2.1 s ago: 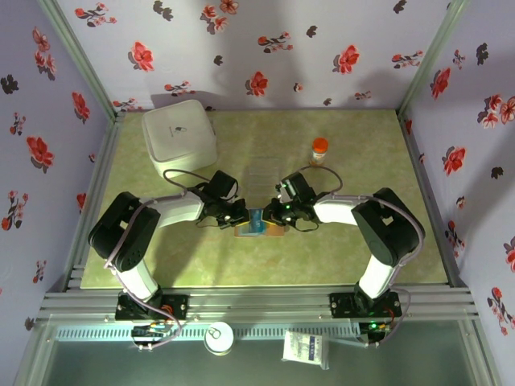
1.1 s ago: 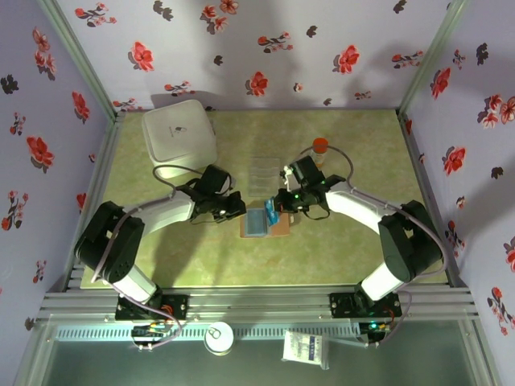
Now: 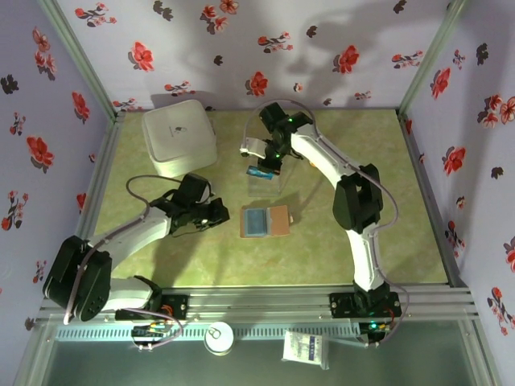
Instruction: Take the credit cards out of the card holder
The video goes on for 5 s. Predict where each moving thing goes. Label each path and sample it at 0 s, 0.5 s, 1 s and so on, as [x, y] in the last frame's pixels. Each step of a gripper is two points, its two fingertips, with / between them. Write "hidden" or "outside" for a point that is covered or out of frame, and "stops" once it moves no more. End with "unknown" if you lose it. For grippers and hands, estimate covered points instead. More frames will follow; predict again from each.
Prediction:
blue credit card: [260, 173] [263, 177] [266, 187] stops
robot's left gripper: [228, 217]/[228, 217] [223, 220]/[223, 220] [222, 221]/[222, 221] [222, 221]/[222, 221] [222, 220]/[222, 220] [222, 221]/[222, 221] [223, 220]/[223, 220] [230, 220]/[230, 220] [245, 224]/[245, 224] [242, 226]/[242, 226] [240, 226]/[240, 226]
robot's right gripper: [261, 170]/[261, 170] [263, 174]/[263, 174] [266, 184]/[266, 184] [265, 184]/[266, 180] [268, 171]/[268, 171] [267, 179]/[267, 179] [268, 174]/[268, 173] [268, 179]/[270, 178] [267, 203]/[272, 204] [260, 211]/[268, 212] [252, 216]/[259, 218]

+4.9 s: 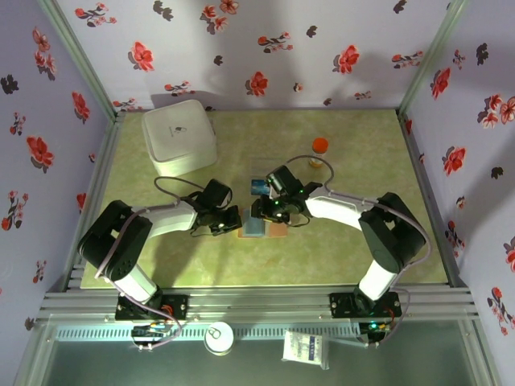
robot's left gripper: [240, 226]/[240, 226] [240, 226]/[240, 226] [239, 226]/[239, 226] [239, 226]/[239, 226] [239, 224]/[239, 224] [240, 220]/[240, 220] [246, 213]/[255, 209] [254, 218]/[260, 214] [263, 211]/[271, 207] [273, 214]/[283, 209] [270, 212]/[281, 207]
robot's right gripper: [253, 215]/[262, 217] [250, 217]/[257, 219] [251, 220]/[258, 222] [256, 222]/[262, 224] [260, 223]/[264, 224] [263, 223]/[267, 224] [264, 224]/[267, 225] [264, 224]/[268, 225] [283, 209]/[287, 210] [309, 211]/[314, 213] [301, 212]/[306, 214]

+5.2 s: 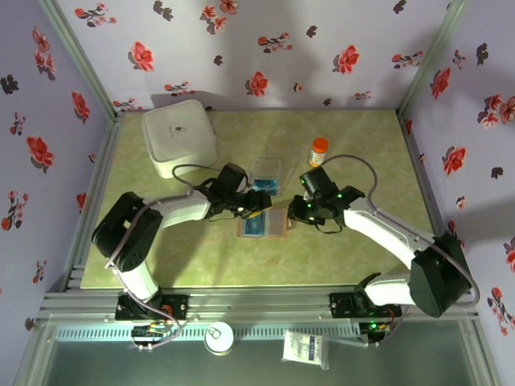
robot's left gripper: [262, 210]/[271, 205] [239, 218]/[248, 212] [237, 221]/[246, 215] [239, 220]/[245, 216] [245, 219]/[246, 218] [243, 224]/[244, 223] [243, 227]/[244, 226] [243, 220]/[248, 217] stops
robot's right gripper: [291, 214]/[296, 215] [265, 214]/[270, 215] [267, 224]/[273, 224] [269, 222]/[274, 223] [267, 216]/[272, 217] [267, 217]/[273, 217] [265, 217]/[272, 217] [259, 217]/[266, 219] stops

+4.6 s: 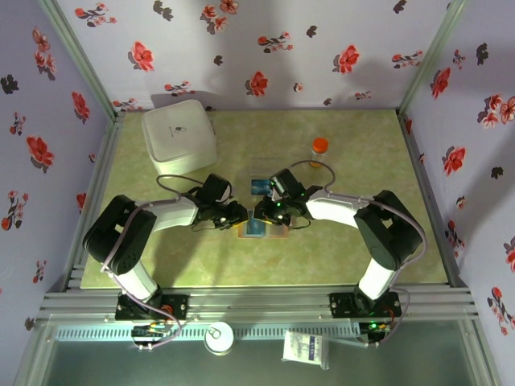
robot's left gripper: [243, 222]/[247, 220] [243, 222]/[247, 220] [242, 221]/[246, 219] [250, 217]/[250, 217] [250, 222]/[250, 222] [250, 222]/[250, 222] [253, 216]/[253, 216] [253, 219]/[253, 219] stops
robot's right gripper: [256, 217]/[263, 219] [260, 219]/[266, 221] [263, 218]/[269, 220] [260, 216]/[266, 218] [258, 218]/[264, 220] [260, 218]/[266, 220] [264, 216]/[270, 218] [265, 219]/[270, 221] [263, 219]/[268, 221] [264, 219]/[266, 220] [271, 218]/[273, 218]

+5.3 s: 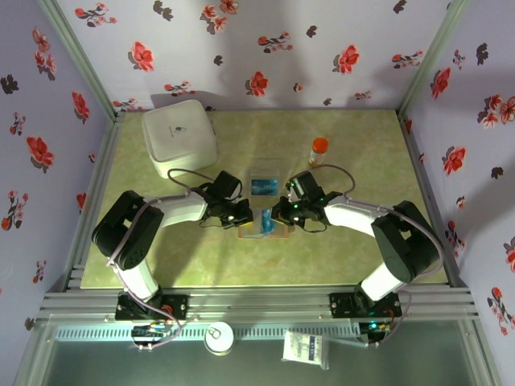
blue credit card: [268, 220] [269, 212] [268, 196] [266, 180] [264, 176] [266, 187] stops
robot's left gripper: [252, 221]/[252, 221] [252, 215]/[252, 215] [240, 220]/[240, 220] [230, 222]/[230, 222] [225, 226]/[226, 226] [225, 225]/[225, 225] [225, 224]/[226, 223] [230, 220]/[232, 219] [242, 218]/[243, 217] [242, 222]/[242, 222] [242, 222]/[242, 222]
robot's right gripper: [272, 217]/[274, 217] [274, 207]/[274, 207] [271, 190]/[271, 189] [267, 176]/[267, 176] [263, 172]/[263, 172] [265, 179]/[265, 176] [265, 178]/[267, 174] [266, 181]/[269, 179] [262, 202]/[265, 202] [254, 205]/[260, 207] [250, 212]/[257, 214]

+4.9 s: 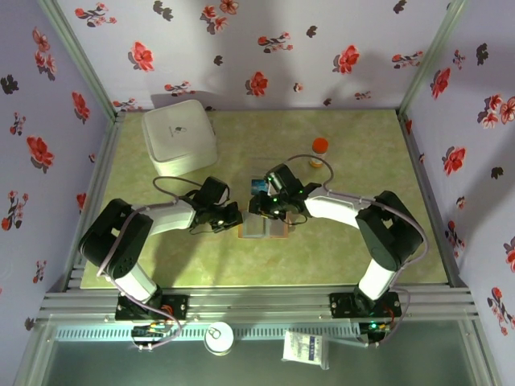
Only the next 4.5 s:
robot's left gripper: [242, 222]/[242, 222] [242, 223]/[242, 223] [241, 223]/[241, 223] [241, 223]/[241, 223] [240, 223]/[240, 223] [243, 219]/[246, 217] [252, 218]/[257, 215] [250, 219]/[255, 216] stops
robot's right gripper: [250, 210]/[257, 212] [250, 214]/[257, 216] [250, 219]/[257, 221] [257, 220]/[265, 222] [259, 220]/[267, 221] [261, 220]/[268, 222] [262, 220]/[268, 221] [261, 219]/[265, 221] [263, 222]/[266, 223] [265, 222]/[266, 223]

